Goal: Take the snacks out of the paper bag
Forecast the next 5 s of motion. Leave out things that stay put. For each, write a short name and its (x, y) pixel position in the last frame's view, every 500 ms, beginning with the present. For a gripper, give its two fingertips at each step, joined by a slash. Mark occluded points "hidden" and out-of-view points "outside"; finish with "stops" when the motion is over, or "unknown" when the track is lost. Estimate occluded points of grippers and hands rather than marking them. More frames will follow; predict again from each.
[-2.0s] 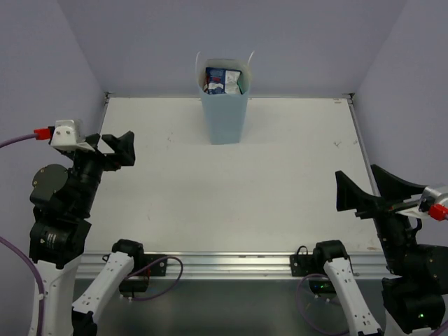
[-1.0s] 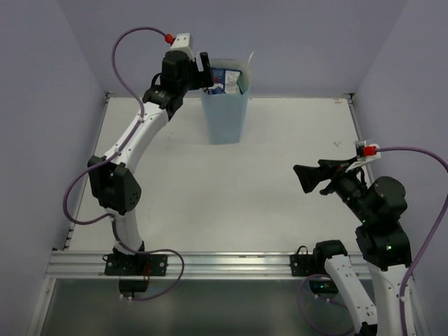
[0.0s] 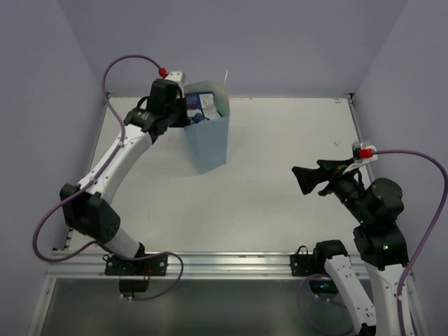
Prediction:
light blue paper bag: (206, 127) (183, 163) (187, 164) (190, 166) (190, 170) (189, 172) (187, 171) (186, 170) (186, 170) (185, 167) (188, 163)
blue and white snack bag: (201, 110) (181, 149) (190, 150) (194, 158) (193, 161) (192, 165) (188, 164) (193, 159) (222, 125) (259, 157) (259, 169)
yellow-green candy bag: hidden (195, 167) (203, 166) (208, 179) (207, 182) (205, 185) (202, 185) (202, 183) (202, 174) stops
teal candy bag: hidden (200, 161) (210, 160) (213, 177) (213, 181) (213, 185) (209, 185) (209, 184) (209, 179) stops
robot's left gripper: (188, 118)/(188, 118) (154, 159)/(154, 159) (174, 140)/(174, 140) (172, 143)/(172, 143) (173, 144)/(173, 144) (171, 147)/(171, 147) (170, 146)/(170, 146) (169, 146)/(169, 146) (163, 144)/(163, 144) (163, 140)/(163, 140) (169, 130)/(169, 130)
robot's right gripper: (294, 166)/(317, 159) (286, 168)/(307, 158) (225, 166)/(246, 150) (197, 142)/(222, 122) (194, 172)/(219, 161) (198, 168)/(220, 169) (192, 172)/(208, 173) (196, 172)/(197, 172) (232, 131)/(233, 131) (272, 159)/(273, 159) (256, 164)/(273, 168)

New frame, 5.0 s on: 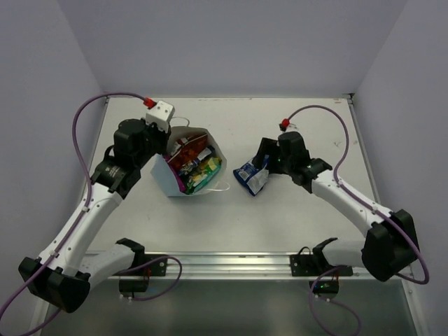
yellow-green candy bag: (202, 173) (200, 180) (200, 181) (201, 182) (201, 180) (200, 168) (206, 146) (236, 116) (203, 110) (192, 135) (184, 145)
teal candy bag: (206, 179) (206, 185) (205, 187) (205, 186) (207, 185) (207, 177) (214, 162) (262, 143) (217, 133) (206, 153) (203, 157)
red chip bag: (186, 152) (187, 158) (187, 158) (187, 158) (188, 158) (188, 154) (185, 156) (192, 158) (192, 159) (188, 166) (190, 170)
dark navy snack bag: (196, 162) (195, 169) (194, 171) (194, 171) (194, 172) (193, 172) (197, 175) (205, 167) (205, 170) (204, 171) hidden
robot's left gripper: (170, 131)/(170, 131) (171, 139)/(171, 139) stops
robot's right gripper: (252, 162)/(272, 165) (205, 153)/(227, 147) (192, 180)/(212, 179) (201, 174)/(219, 177) (211, 179)/(211, 179) (207, 163)/(207, 163) (222, 135)/(222, 135) (232, 114)/(233, 114) (207, 101)/(208, 101) (196, 126)/(197, 126) (188, 140)/(195, 139)

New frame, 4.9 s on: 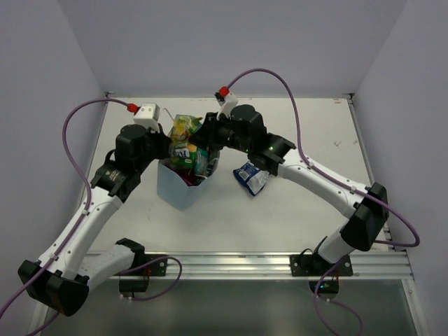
yellow-green candy bag: (184, 143) (186, 157) (186, 158) (186, 158) (186, 157) (185, 157) (185, 157) (188, 157) (187, 157) (185, 161) (192, 153)
teal candy bag: (202, 158) (208, 153) (208, 155) (210, 153) (219, 137) (313, 113) (298, 148) (302, 162) stops
red chip bag: (189, 170) (193, 168) (193, 168) (194, 167) (197, 165) (199, 160) (199, 160) (201, 161) (200, 162) stops
dark navy snack bag: hidden hidden hidden hidden hidden (209, 161) (209, 161) (211, 163) (209, 165) (207, 171) (208, 171)
robot's right gripper: (190, 139)/(194, 138) (189, 127)/(212, 120) (201, 138)/(226, 134) (213, 148)/(215, 147) (223, 128)/(223, 128) (310, 95)/(310, 95) (301, 141)/(303, 143) (295, 121)/(317, 134) (187, 148)/(211, 147) (181, 162)/(199, 161) (198, 147)/(198, 147)

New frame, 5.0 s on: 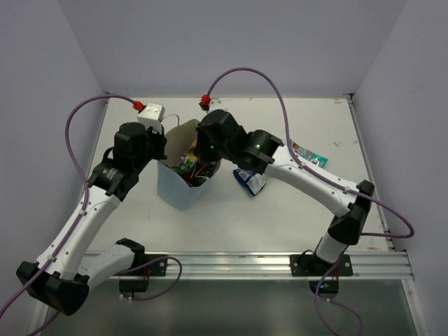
yellow-green candy bag: (189, 155) (239, 113) (241, 128) (236, 148) stops
red chip bag: (200, 166) (196, 162) (192, 158) (191, 157) (191, 159) (189, 162) (189, 162) (191, 143) (211, 114) (282, 95) (275, 117)
dark navy snack bag: (208, 171) (208, 167) (205, 165) (205, 167) (205, 169) (203, 173) (203, 175) (207, 167) (200, 158) stops
magenta snack packet: hidden hidden (179, 177) (180, 178) (181, 178) (182, 180) (184, 180) (189, 176) hidden hidden hidden
robot's left gripper: (166, 139)/(166, 139) (164, 139)/(164, 139) (162, 133)/(162, 133) (164, 135)/(164, 135) (166, 136)/(166, 136) (166, 136)/(166, 136) (167, 136)/(167, 136) (164, 136)/(164, 136) (159, 135)/(159, 135) stops
robot's right gripper: (196, 150)/(196, 150) (275, 97)/(275, 97) (236, 122)/(236, 122) (235, 143)/(256, 146) (184, 136)/(206, 134) (184, 154)/(206, 156) (193, 155)/(193, 155) (187, 134)/(187, 134) (210, 107)/(211, 107) (296, 80)/(296, 80) (284, 114)/(287, 115)

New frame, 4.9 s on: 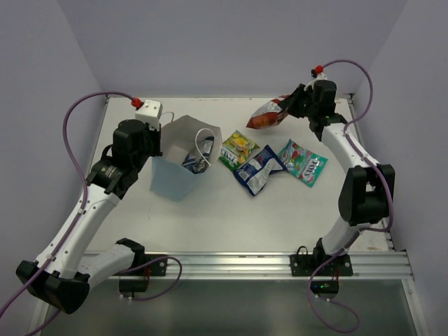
light blue paper bag: (185, 158) (186, 159) (186, 161) (185, 164) stops
red chip bag: (272, 113) (285, 125) (292, 131) stops
dark navy snack bag: (198, 156) (200, 159) (199, 165) (195, 172) (196, 173) (199, 174) (201, 174) stops
robot's right gripper: (280, 104)/(280, 104) (300, 115)/(320, 127) (224, 108)/(245, 104) (195, 170)/(201, 166) (203, 175)/(218, 167) (200, 172)/(220, 170) (199, 164)/(225, 164) (192, 149)/(216, 146) (203, 140)/(215, 138) (203, 165)/(213, 163) (197, 159)/(208, 156)

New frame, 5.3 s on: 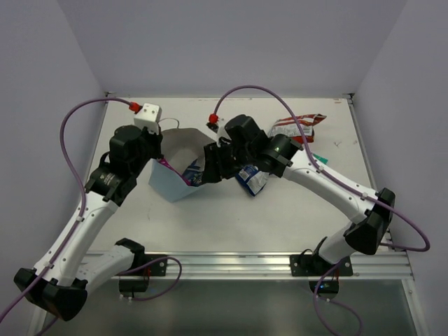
light blue paper bag: (185, 165) (183, 164) (183, 164) (184, 164) (185, 164) (186, 164) (186, 162) (187, 158) (186, 157) (183, 154) (181, 153)
dark navy snack bag: (199, 170) (200, 169) (200, 169) (199, 170) (199, 170) (199, 169) (199, 167) (198, 158) (192, 133) (213, 109) (262, 144)
robot's left gripper: (161, 135)/(161, 135) (159, 135)/(159, 135) (161, 135)/(161, 135) (161, 135)/(161, 135) (164, 135)/(164, 135) (167, 134)/(167, 134) (167, 136)/(167, 136) (165, 137)/(165, 137) (162, 136)/(162, 136) (156, 133)/(156, 133) (146, 129)/(146, 129)
robot's right gripper: (202, 180)/(212, 176) (217, 200)/(226, 188) (203, 144)/(221, 131) (189, 158)/(206, 156) (194, 167)/(220, 171) (193, 169)/(214, 174) (205, 168)/(206, 168) (197, 154)/(197, 153) (185, 133)/(185, 133) (215, 88)/(216, 88) (243, 157)/(243, 157)

